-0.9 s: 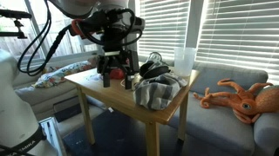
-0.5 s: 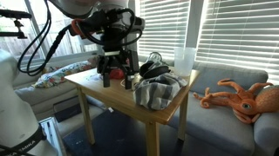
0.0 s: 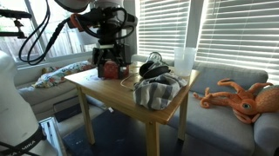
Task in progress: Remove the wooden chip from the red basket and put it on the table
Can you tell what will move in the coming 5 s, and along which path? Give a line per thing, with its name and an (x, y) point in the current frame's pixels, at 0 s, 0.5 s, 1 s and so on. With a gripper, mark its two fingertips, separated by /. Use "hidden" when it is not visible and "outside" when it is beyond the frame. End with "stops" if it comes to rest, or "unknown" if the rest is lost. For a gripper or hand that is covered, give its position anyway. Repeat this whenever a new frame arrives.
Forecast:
light wooden chip: hidden (107, 62) (107, 62) (107, 61) (108, 60) (109, 57) (104, 44) (102, 45) (105, 46) (112, 53) (118, 55)
gripper: (121, 80)/(103, 78) (104, 58)/(90, 57) (103, 55)/(91, 54) (107, 59)/(100, 58) (106, 60)/(104, 59) (107, 55)/(105, 55) (103, 41)/(100, 41) (100, 43)/(98, 43) (104, 44)/(102, 44) (109, 53)/(108, 53) (115, 55)/(114, 55)

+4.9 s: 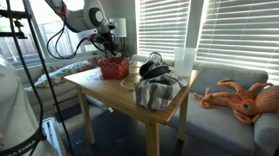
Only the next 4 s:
gripper: (115, 55)/(114, 55) (116, 56)/(115, 56) (117, 59)/(115, 59) (117, 60)/(115, 60) (117, 61)/(115, 61) (118, 58)/(111, 56) (113, 46)/(104, 45) (110, 35)/(100, 36) (110, 34)/(101, 35)

